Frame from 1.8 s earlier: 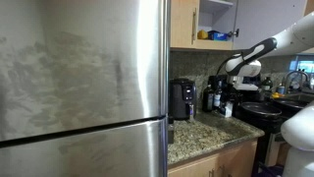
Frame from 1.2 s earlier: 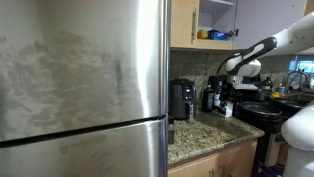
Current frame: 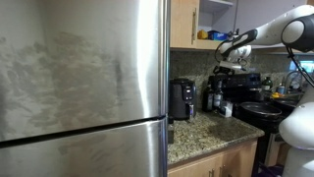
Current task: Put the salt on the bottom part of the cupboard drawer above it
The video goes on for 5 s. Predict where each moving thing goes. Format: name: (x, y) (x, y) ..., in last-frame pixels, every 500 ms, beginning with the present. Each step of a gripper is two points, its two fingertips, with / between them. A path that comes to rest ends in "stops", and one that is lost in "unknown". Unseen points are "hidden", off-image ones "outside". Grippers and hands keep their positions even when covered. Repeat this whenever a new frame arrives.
salt container with black cap: (228, 108) (228, 108) (228, 108) (228, 108) (228, 108) (228, 108) (228, 108) (230, 106) (232, 105) (234, 102) (234, 95)
gripper: (226, 81)/(215, 78) (228, 84)/(217, 81) (229, 88)/(218, 86) (233, 95)/(223, 93) (234, 97)/(223, 94) (234, 99)/(224, 97) (234, 102)/(224, 100) (231, 102)/(225, 101) (232, 101)/(225, 100) (238, 94)/(230, 95) (239, 91)/(231, 92)

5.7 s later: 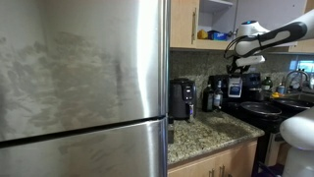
salt container with black cap: (235, 85) (234, 79) (232, 72) (234, 62) (233, 43) (233, 34) (233, 22) (233, 6) (231, 15) (234, 17) (238, 18)
gripper: (239, 76)/(231, 78) (239, 73)/(230, 73) (240, 62)/(231, 60) (243, 54)/(233, 51) (245, 38)/(235, 34) (246, 20)/(236, 15) (247, 16)/(238, 10) outside (244, 9)/(239, 3) (249, 13)/(243, 10) (248, 5)/(244, 4)

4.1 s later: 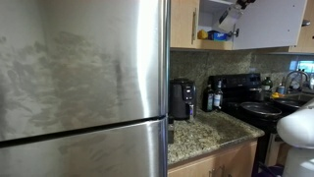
salt container with black cap: (231, 17) (235, 17) (238, 18) (228, 22) (226, 24) (214, 22) (211, 24) (210, 23) (208, 25) (206, 27) (204, 28)
gripper: (243, 8)/(239, 3) (249, 12)/(244, 10) (248, 7)/(244, 5) (236, 10)/(235, 9) (231, 13)/(231, 12) (216, 14)/(218, 13) (214, 15)/(216, 15) (212, 12)/(214, 13) (211, 16)/(213, 17) (207, 18)/(209, 19) (205, 19)/(209, 20)

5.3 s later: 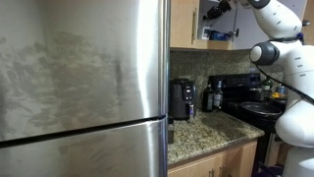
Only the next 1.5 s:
gripper: (204, 20)/(208, 21) (202, 22)/(205, 23) (202, 17)/(207, 19) (216, 12)/(222, 14)

